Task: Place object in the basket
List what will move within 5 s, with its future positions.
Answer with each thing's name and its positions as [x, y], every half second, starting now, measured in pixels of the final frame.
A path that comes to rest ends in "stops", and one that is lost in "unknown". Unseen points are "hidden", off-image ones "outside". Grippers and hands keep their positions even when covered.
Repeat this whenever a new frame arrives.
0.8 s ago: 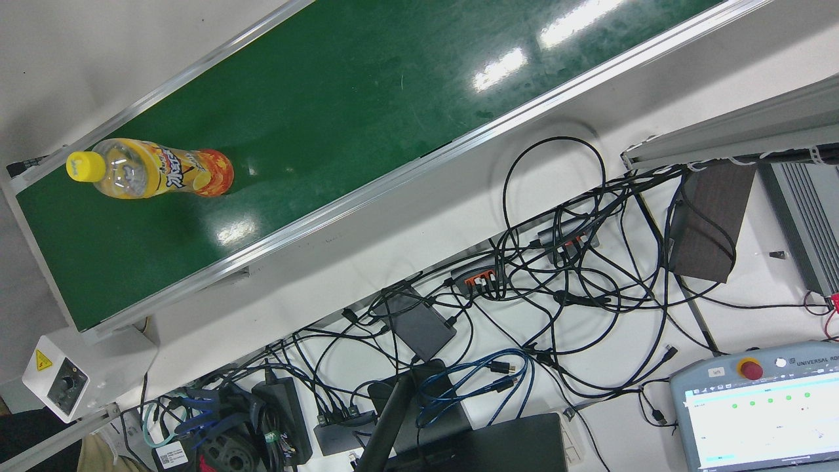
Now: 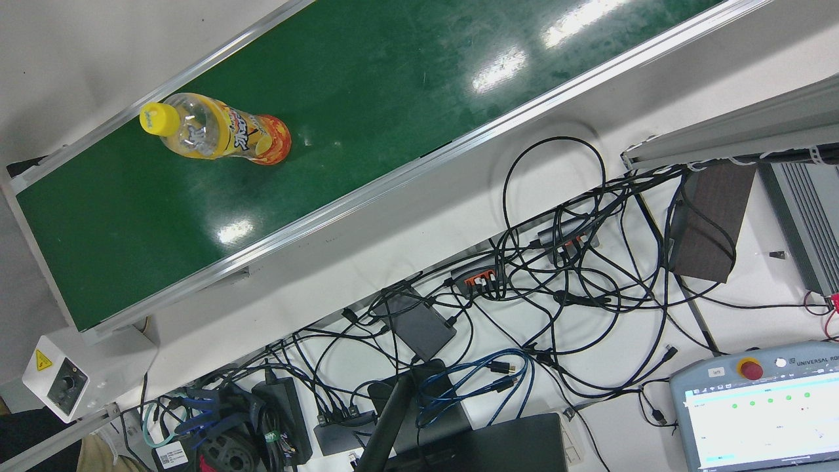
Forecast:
iced tea bottle with yellow cap: [216, 130] [260, 103] [306, 76] [357, 50] [412, 25] [466, 12] [514, 7] hidden hidden hidden hidden

